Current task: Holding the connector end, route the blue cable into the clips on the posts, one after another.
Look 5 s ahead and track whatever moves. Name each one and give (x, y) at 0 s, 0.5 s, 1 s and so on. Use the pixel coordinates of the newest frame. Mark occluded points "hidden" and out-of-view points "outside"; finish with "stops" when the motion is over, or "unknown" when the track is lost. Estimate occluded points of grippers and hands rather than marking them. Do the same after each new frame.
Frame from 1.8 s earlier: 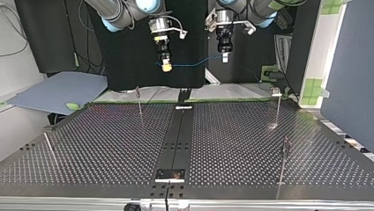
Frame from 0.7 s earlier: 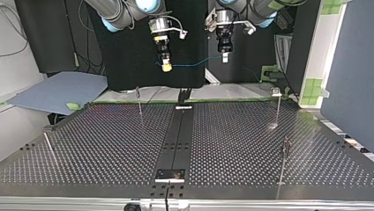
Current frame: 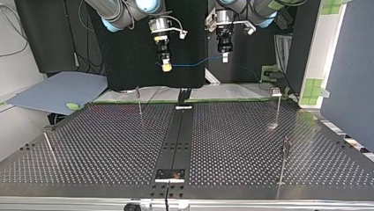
blue cable: (207, 59) (207, 59) (207, 59) (211, 55) (214, 50) (215, 50) (214, 50) (213, 50) (218, 54) (226, 62) (232, 71)
robot's left gripper: (225, 61) (225, 61) (225, 61) (225, 60) (226, 54) (226, 54) (226, 54) (224, 51) (231, 55) (245, 64) (252, 68)
robot's right gripper: (167, 67) (167, 67) (167, 67) (168, 67) (178, 53) (178, 52) (178, 52) (174, 65) (178, 72) (181, 75) (192, 82)

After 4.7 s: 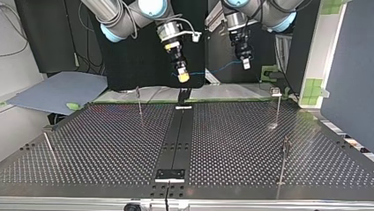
blue cable: (228, 65) (235, 75) (241, 86) (249, 98) (259, 110) (266, 121) (270, 127) (272, 132) (276, 137) stops
robot's left gripper: (247, 67) (255, 71) (266, 83) (279, 101) (294, 122) (315, 134) (307, 138) (309, 142) (316, 152) (312, 155) (306, 156)
robot's right gripper: (185, 77) (192, 86) (195, 93) (197, 103) (202, 109) (210, 118) (217, 128) (222, 129) (227, 136) (229, 140) (225, 141)

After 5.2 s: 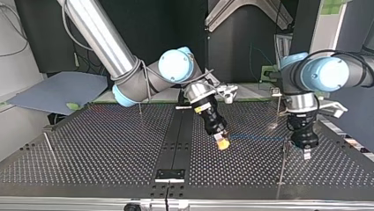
blue cable: (275, 138) (276, 139) (274, 143) (273, 147) (272, 147) (272, 148) (272, 148) stops
robot's left gripper: (307, 157) (313, 163) (316, 169) (321, 176) (313, 173) (316, 172) (314, 168) (305, 157) (297, 140) (290, 120) (297, 122)
robot's right gripper: (224, 141) (225, 144) (216, 150) (212, 156) (207, 158) stops

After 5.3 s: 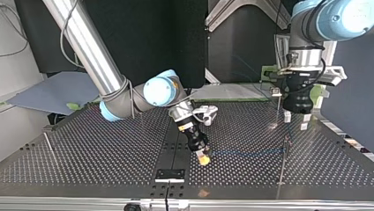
robot's left gripper: (296, 124) (295, 128) (295, 126) (295, 130) (295, 130) (294, 129) (288, 134) (278, 147) (272, 146) (258, 141) (259, 144)

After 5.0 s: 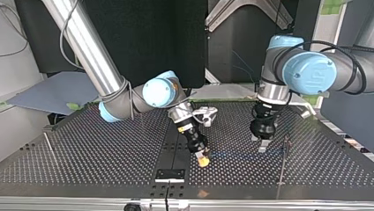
blue cable: (271, 152) (271, 152) (271, 152) (271, 152) (271, 152) (270, 149) (269, 146) (268, 143) (265, 141) (262, 138) (259, 137)
robot's left gripper: (259, 144) (254, 153) (255, 159) (257, 159) (257, 159) (259, 159) (253, 156) (229, 139) (222, 129) (218, 121) (211, 114)
robot's right gripper: (205, 158) (206, 158) (205, 158) (205, 157) (204, 157) (203, 157) (199, 152) (192, 143) (189, 129) (184, 121) (179, 114)

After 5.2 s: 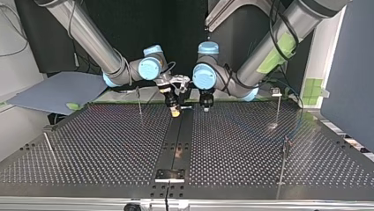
blue cable: (258, 136) (255, 135) (252, 133) (249, 130) (246, 127) (242, 124) (236, 120) (231, 118) stops
robot's left gripper: (207, 110) (201, 101) (197, 98) (191, 92) (187, 84) (177, 78) (168, 80) (164, 83) (161, 80) (158, 86) (158, 90)
robot's right gripper: (177, 111) (172, 101) (166, 88) (161, 77) (154, 79) (149, 76) (138, 71) (122, 73) (117, 74) (117, 77) (120, 82)

